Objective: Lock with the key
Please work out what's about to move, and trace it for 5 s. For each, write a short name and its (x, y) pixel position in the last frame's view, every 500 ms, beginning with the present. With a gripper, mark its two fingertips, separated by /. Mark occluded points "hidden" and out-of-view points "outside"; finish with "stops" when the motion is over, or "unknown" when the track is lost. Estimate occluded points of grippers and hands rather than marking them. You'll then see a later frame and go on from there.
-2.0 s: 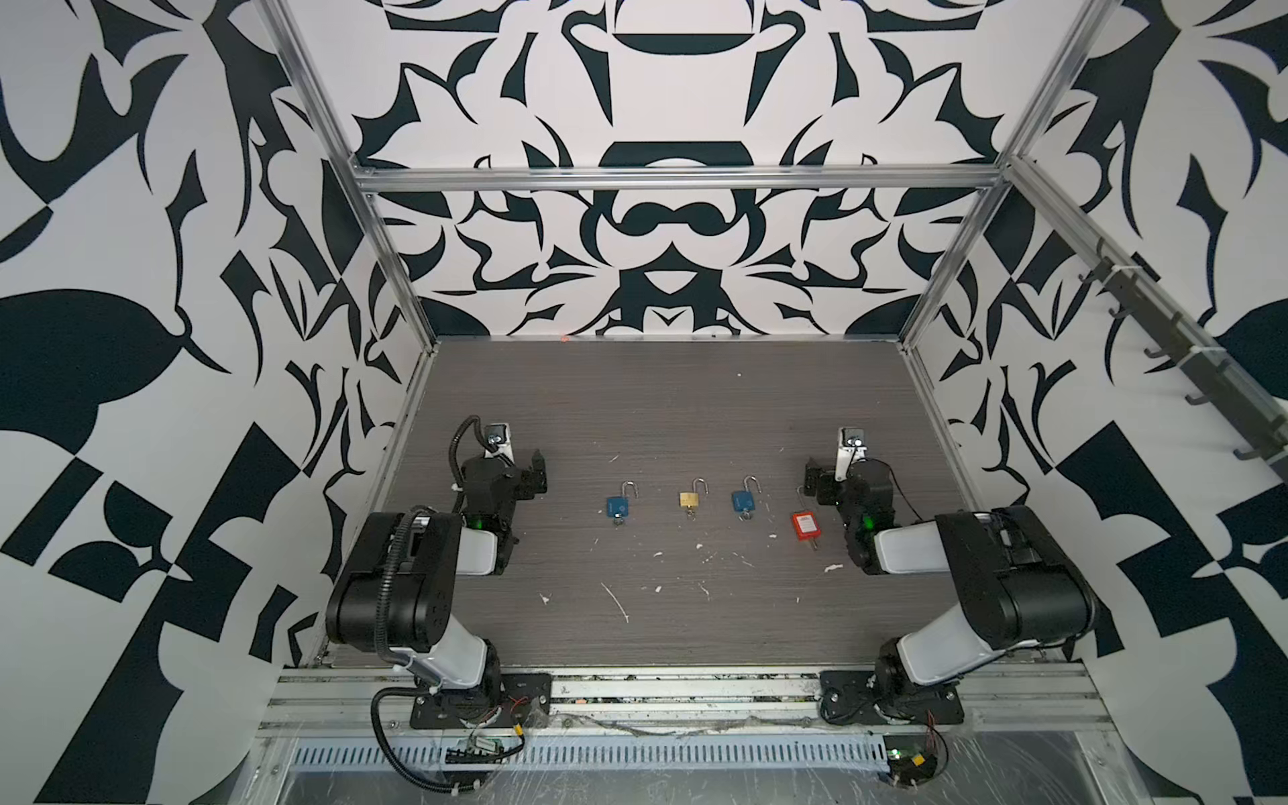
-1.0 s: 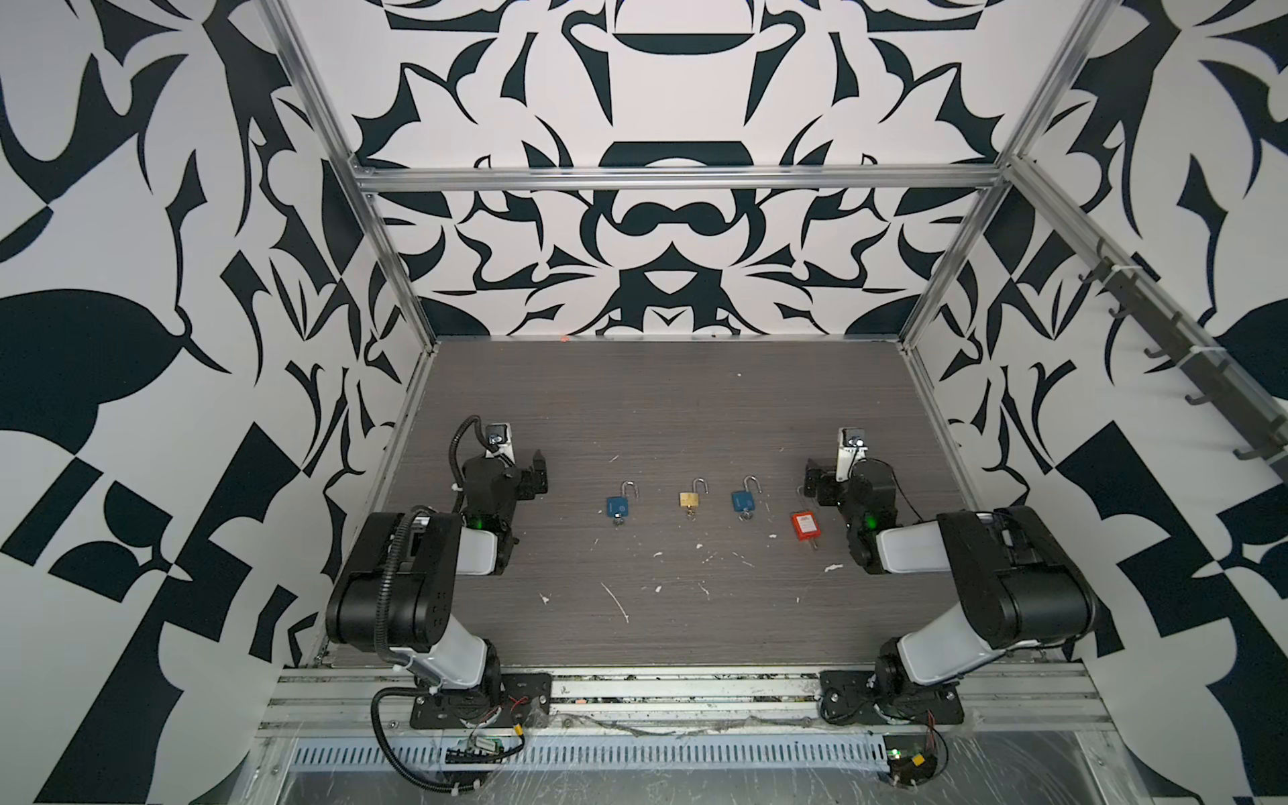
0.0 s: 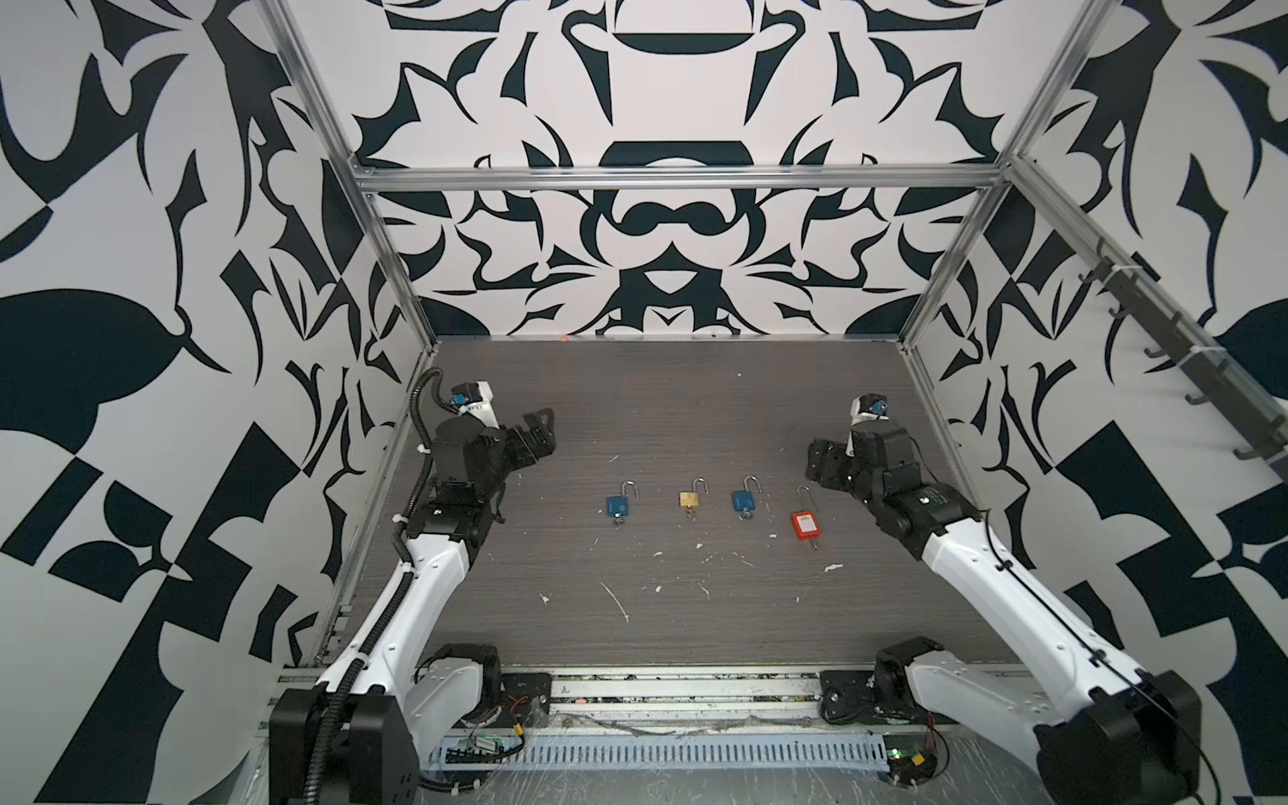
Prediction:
red padlock: (803, 521) (803, 521) (803, 521) hidden hidden hidden hidden hidden (703, 487) (696, 489) hidden
robot's left gripper: (507, 427)/(551, 411) (601, 476)/(641, 470) (611, 476)/(649, 471) (618, 481)/(656, 476) (623, 482)/(661, 478) (624, 483)/(662, 478) (628, 483)/(662, 479) (651, 482)/(682, 480) (668, 503)/(691, 501) (681, 505)/(699, 502) (690, 507)/(702, 504)
robot's right gripper: (812, 448)/(859, 456) (806, 521)/(837, 529) (799, 517)/(832, 524) (793, 522)/(822, 527) (792, 523)/(817, 528) (792, 522)/(813, 526) (791, 521)/(810, 523) (729, 502)/(746, 495) (698, 504)/(712, 489) (689, 516)/(701, 498) (687, 516)/(699, 499)

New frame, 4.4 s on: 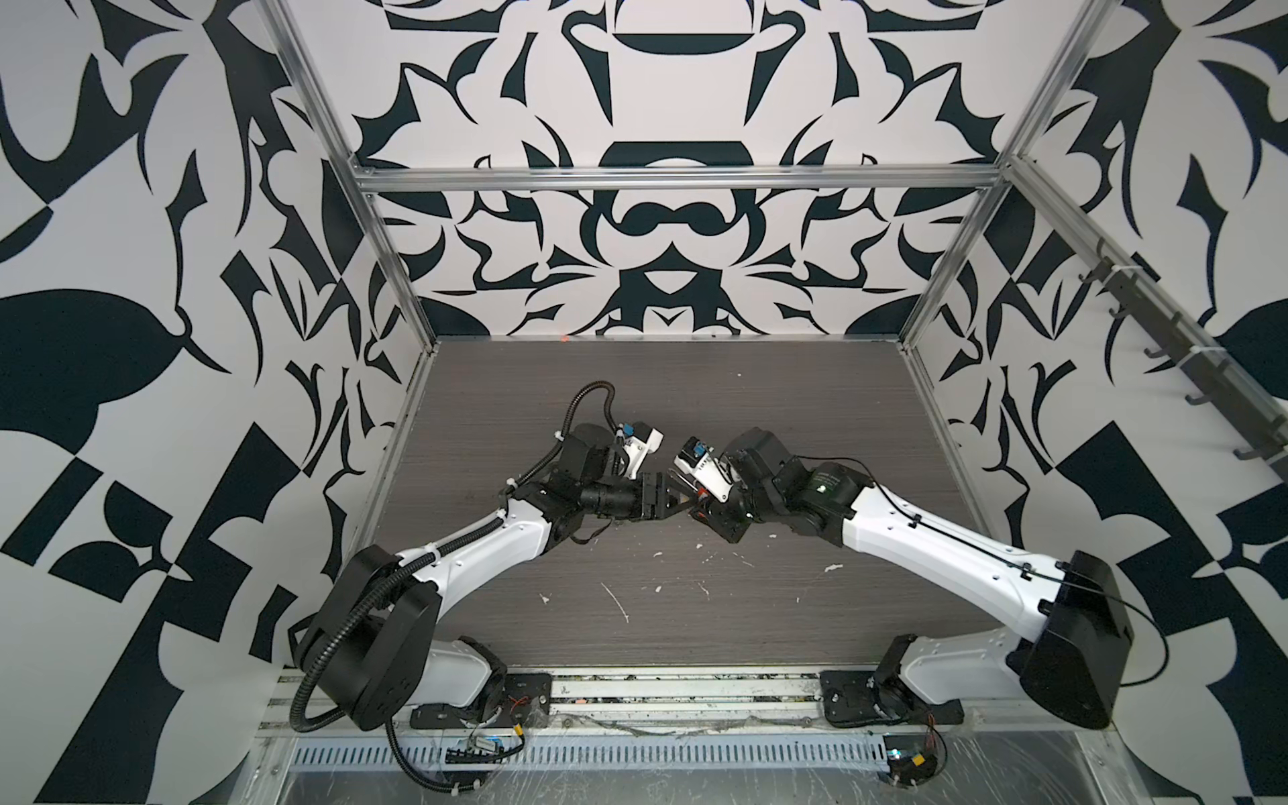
red padlock: (696, 489) hidden hidden hidden (686, 477) (684, 459) stops
robot's left gripper: (679, 504)/(698, 501) (688, 505)/(702, 503) (697, 507)/(703, 505) (696, 502)/(702, 500) (684, 474)/(689, 470) (685, 456)/(687, 451) stops
robot's right gripper: (693, 514)/(705, 497) (687, 517)/(698, 499) (689, 515)/(701, 497) (687, 511)/(701, 493) (731, 436)/(759, 427) (737, 436)/(744, 449) (725, 439)/(729, 449) (699, 453)/(705, 462) (695, 454)/(698, 460) stops

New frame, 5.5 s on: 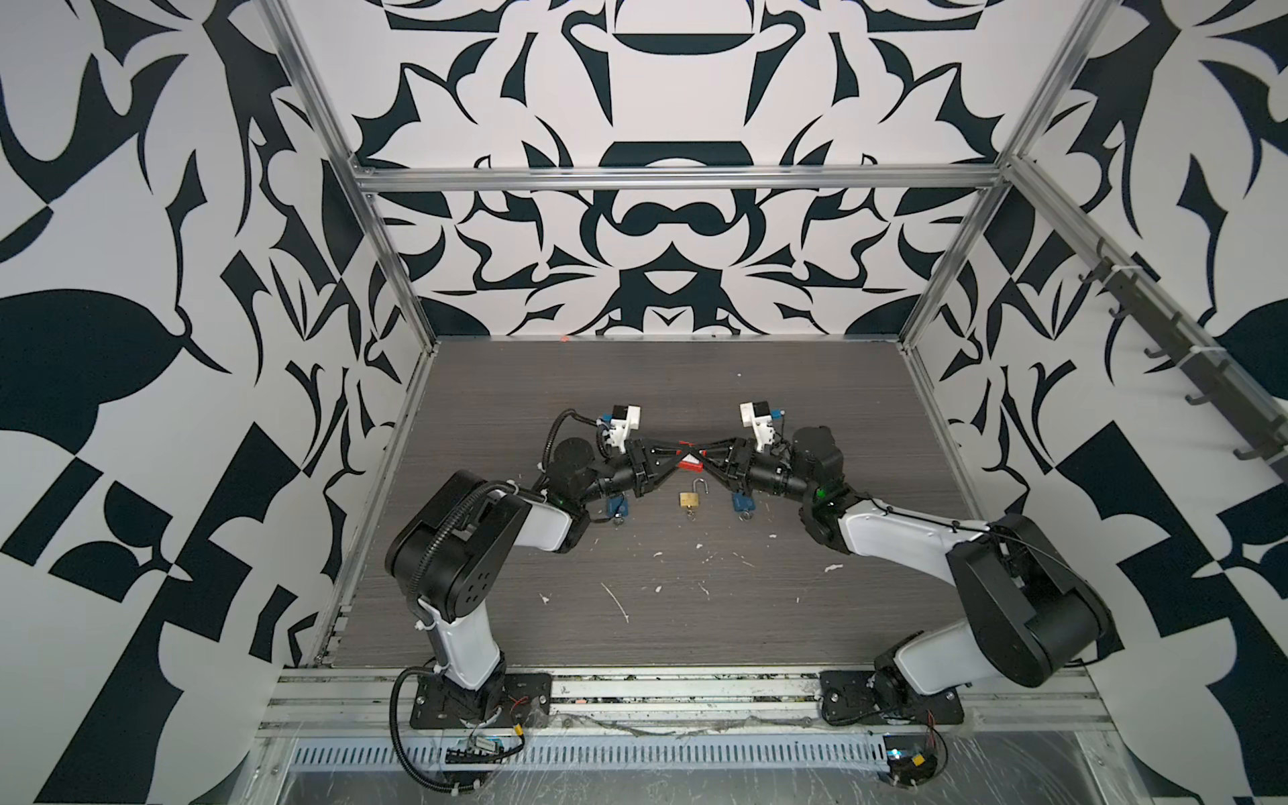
red padlock: (686, 459) (685, 461) (691, 458) (707, 447) (714, 438) (712, 434) (711, 434) (710, 439) stops
robot's left gripper: (689, 456)/(690, 450) (690, 455)/(691, 449) (641, 448)/(653, 424) (636, 428)/(668, 432) (671, 434)/(687, 440) (680, 440)/(691, 442) (677, 441)/(691, 443) (679, 432)/(690, 434) (681, 436)/(686, 437) stops
robot's right gripper: (690, 451)/(693, 457) (692, 453)/(694, 458) (712, 451)/(714, 456) (731, 435)/(731, 442) (725, 436)/(725, 443) (724, 429)/(724, 437) (721, 432)/(720, 439) (720, 436)/(719, 442) stops

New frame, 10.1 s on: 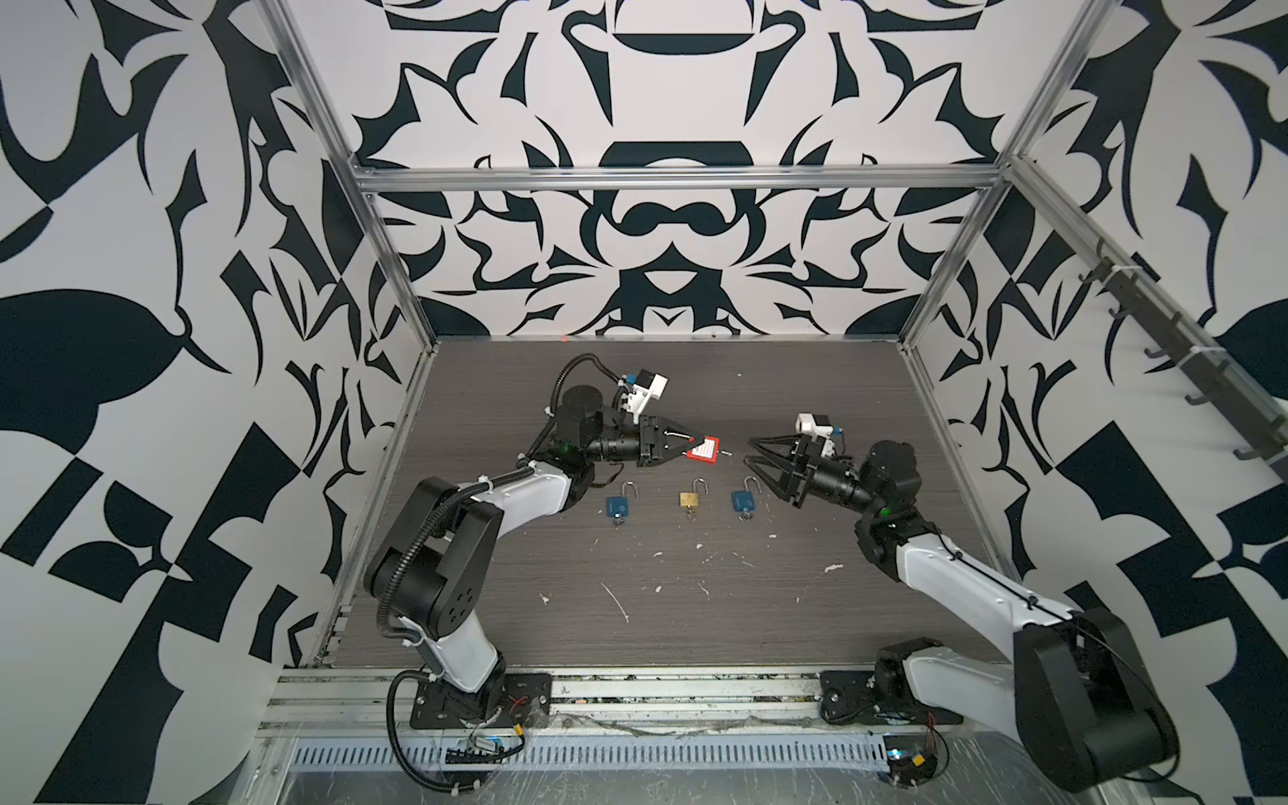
red padlock: (696, 447) (696, 448) (696, 445) (697, 446) (698, 448) (698, 445) (700, 448) (708, 458) (718, 454) (729, 444) (719, 450)
small silver key: (727, 453) (727, 454) (727, 451) (727, 451) (727, 452) (726, 451) (727, 454) (734, 462) (744, 460) stops
robot's right gripper: (749, 442)/(745, 459) (741, 442)/(737, 455) (730, 447)/(728, 457) (726, 447)/(725, 452) (726, 454)/(726, 456) (724, 449)/(724, 450) (732, 453)/(732, 454) (742, 464)/(742, 464) (747, 461)/(747, 461) (758, 451)/(758, 451) (746, 457)/(746, 457)

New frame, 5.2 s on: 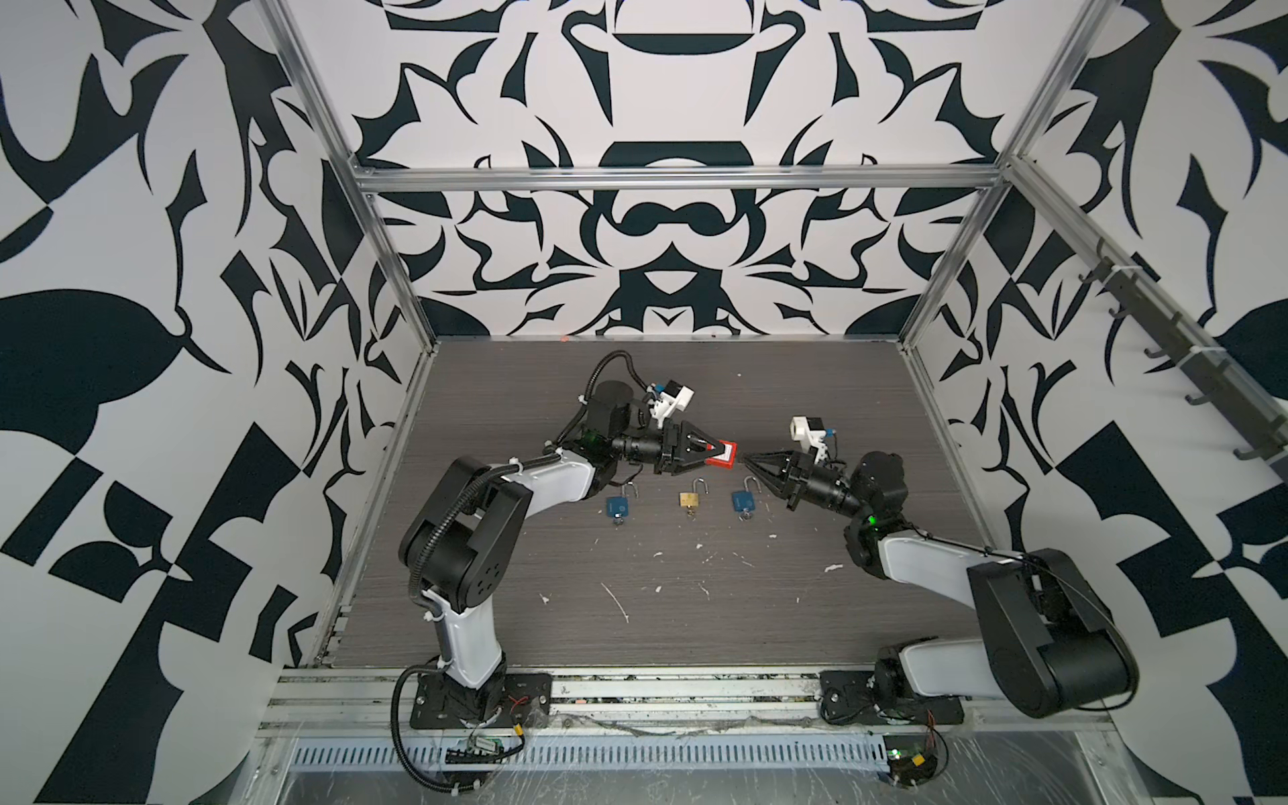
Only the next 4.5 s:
small silver key: (743, 459) (743, 459) (739, 451) (781, 471) (805, 490) (809, 497) hidden hidden hidden hidden
robot's left gripper: (717, 457)/(724, 449) (719, 457)/(723, 452) (710, 445)/(713, 440) (696, 441)/(700, 436) (706, 451)/(713, 448) (712, 462)/(718, 460) (713, 467)/(719, 465) (731, 467)/(735, 464) (738, 462)/(741, 460) (730, 462)/(741, 454)
robot's right gripper: (744, 457)/(744, 457) (744, 459)/(744, 459) (748, 451)/(748, 451) (793, 466)/(793, 466) (815, 502)/(815, 502) (815, 500)/(819, 509) (824, 479)/(834, 498) (768, 460)/(768, 473) (745, 461)/(745, 467) (743, 457)/(743, 460)

